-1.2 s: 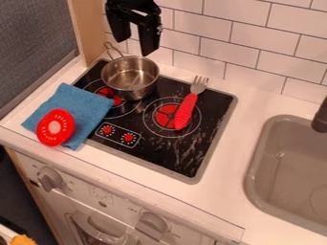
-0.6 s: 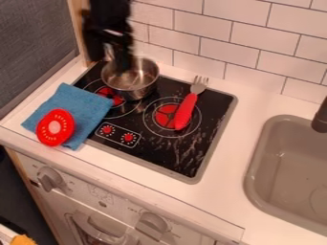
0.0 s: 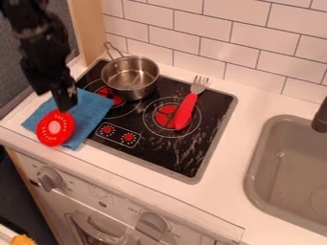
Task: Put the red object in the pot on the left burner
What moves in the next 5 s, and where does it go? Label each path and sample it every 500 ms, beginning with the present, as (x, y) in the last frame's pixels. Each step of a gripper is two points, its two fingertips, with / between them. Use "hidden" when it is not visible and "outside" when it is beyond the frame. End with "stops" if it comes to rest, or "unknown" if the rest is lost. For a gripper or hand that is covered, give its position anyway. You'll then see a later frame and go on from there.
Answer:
red toy tomato half: (56, 127) (52, 128) (49, 126) (46, 124) (45, 123) (45, 123) (46, 124) (47, 127) (47, 127) (45, 127) (42, 127)
black robot gripper: (42, 93)/(66, 109) (50, 113)/(73, 131) (69, 91)/(85, 103) (87, 69)/(98, 74) (82, 64)/(93, 68) (42, 85)/(65, 95) (28, 108)/(54, 121) (20, 128)/(47, 143) (24, 128)/(52, 142) (35, 123)/(56, 133) (50, 116)/(58, 120)

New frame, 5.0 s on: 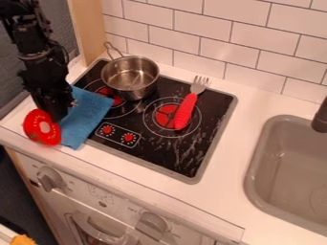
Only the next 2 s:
red toy tomato half: (42, 127) (44, 126) (61, 104) (82, 76) (102, 49)
black robot gripper: (50, 116)/(58, 120) (33, 119)/(58, 131) (46, 98)/(72, 111) (65, 70)/(90, 82) (85, 42)/(108, 53)

